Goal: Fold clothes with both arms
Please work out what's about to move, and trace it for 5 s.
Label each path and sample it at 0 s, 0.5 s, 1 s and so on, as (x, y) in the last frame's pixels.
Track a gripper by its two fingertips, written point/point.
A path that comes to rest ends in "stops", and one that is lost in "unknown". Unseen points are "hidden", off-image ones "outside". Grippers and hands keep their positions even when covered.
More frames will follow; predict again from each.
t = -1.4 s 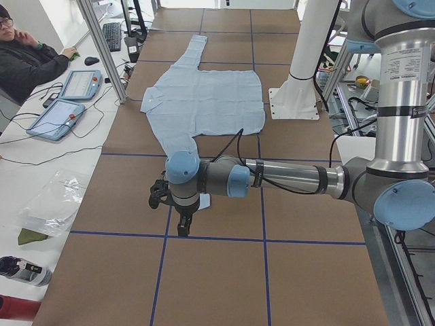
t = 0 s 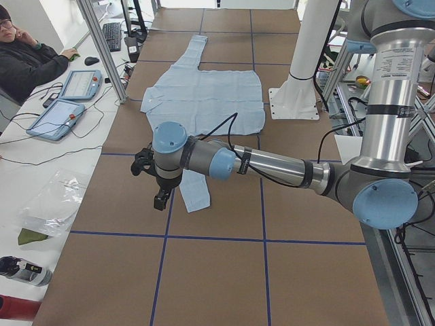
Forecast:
robot's left gripper: (163, 207)/(175, 186) (158, 206)/(171, 185) (157, 206)/(169, 185) (157, 205)/(169, 184) (156, 204)/(168, 183) (156, 203)/(168, 182) (156, 202)/(168, 181) (155, 200)/(167, 179) stops
robot's right gripper: (219, 8)/(219, 3) (212, 19)/(210, 14) (205, 27)/(204, 21) (203, 32)/(203, 27) (203, 38)/(203, 32) (204, 39)/(203, 34) stops

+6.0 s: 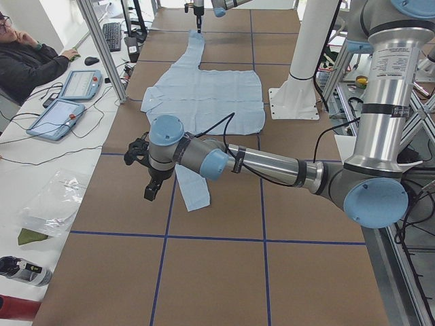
robot's left gripper: (152, 197)/(165, 177) (153, 199)/(165, 178) (154, 201)/(166, 181) (155, 206)/(166, 185) (155, 208)/(166, 187) (155, 207)/(166, 186) (154, 207)/(165, 186) (163, 202)/(169, 182) (185, 203)/(185, 184) (201, 207)/(199, 191) (206, 204)/(204, 193)
robot's right gripper: (200, 34)/(200, 34) (190, 30)/(190, 30) (181, 40)/(181, 40) (178, 62)/(178, 62) (177, 80)/(176, 80) (179, 97)/(179, 96) (184, 107)/(181, 102) (186, 101)/(183, 93) (188, 82)/(187, 74) (193, 68)/(193, 61) (193, 67)/(194, 59)

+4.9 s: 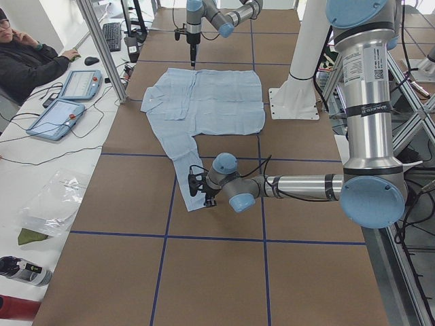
light blue shirt: (200, 113) (200, 113) (200, 113) (200, 113) (200, 113) (200, 112) (200, 110) (201, 108) (202, 104) stops
robot's left gripper: (205, 205)/(203, 192) (206, 206)/(205, 196) (207, 207)/(205, 199) (208, 207)/(206, 199) (209, 206)/(208, 201) (210, 200)/(210, 200) (210, 180)/(210, 180) (190, 129)/(190, 129) (184, 77)/(184, 77) (192, 59)/(192, 58) (195, 62)/(195, 62)
robot's right gripper: (193, 67)/(194, 60) (193, 67)/(194, 60) (193, 67)/(194, 60) (193, 67)/(194, 60) (194, 67)/(194, 59) (194, 66)/(194, 59) (194, 61)/(194, 54) (197, 48)/(197, 42) (202, 35)/(201, 28) (202, 31)/(201, 24) (202, 31)/(201, 24)

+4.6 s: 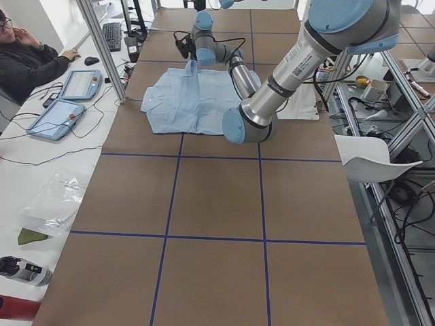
robot's left gripper: (193, 59)/(193, 59) (195, 63)/(195, 63) (195, 68)/(195, 68) (201, 71)/(200, 68) (203, 77)/(198, 63) (201, 85)/(198, 71) (206, 95)/(205, 81) (211, 101)/(211, 87) stops
robot's right gripper: (202, 31)/(201, 24) (202, 31)/(201, 24) (202, 31)/(201, 24) (202, 32)/(201, 24) (202, 32)/(201, 25) (206, 34)/(205, 28) (220, 49)/(219, 42) (236, 61)/(235, 55) (246, 69)/(245, 62) (249, 72)/(248, 66) (251, 74)/(250, 69)

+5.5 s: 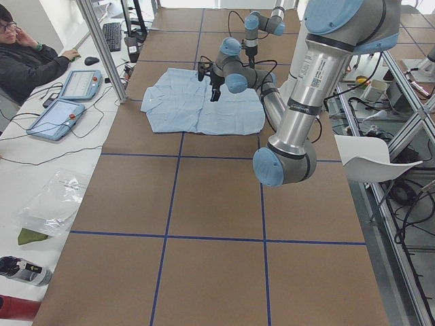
robot's left gripper: (212, 101)/(211, 86) (212, 101)/(211, 86) (212, 102)/(211, 87) (212, 102)/(211, 87) (212, 102)/(211, 87) (212, 104)/(211, 89) (218, 117)/(216, 103) (244, 127)/(240, 115) (255, 132)/(250, 120) (256, 135)/(253, 125) (257, 135)/(254, 126)

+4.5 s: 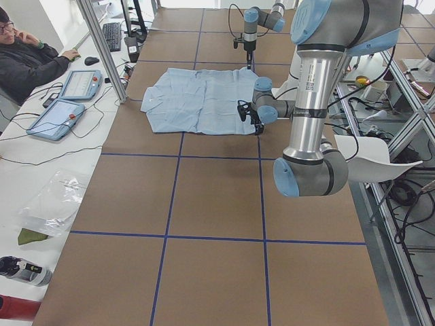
light blue shirt: (203, 101) (203, 101) (203, 101) (203, 101) (203, 101) (202, 101) (199, 101) (197, 100) (196, 100) (192, 100) (188, 99)
robot's left gripper: (256, 135)/(252, 125) (257, 135)/(254, 126) (256, 133)/(254, 129) (256, 132)/(255, 129) (256, 130)/(256, 130) (255, 127)/(255, 127) (247, 119)/(247, 119) (244, 120)/(244, 120) (243, 122)/(243, 122) (235, 118)/(235, 118) (220, 111)/(220, 110)
robot's right gripper: (249, 70)/(249, 70) (249, 70)/(249, 70) (248, 69)/(248, 69) (248, 69)/(248, 69) (246, 68)/(246, 68) (243, 65)/(243, 65) (241, 63)/(241, 63) (238, 60)/(238, 60) (237, 59)/(237, 59) (232, 56)/(232, 56) (220, 50)/(220, 50)

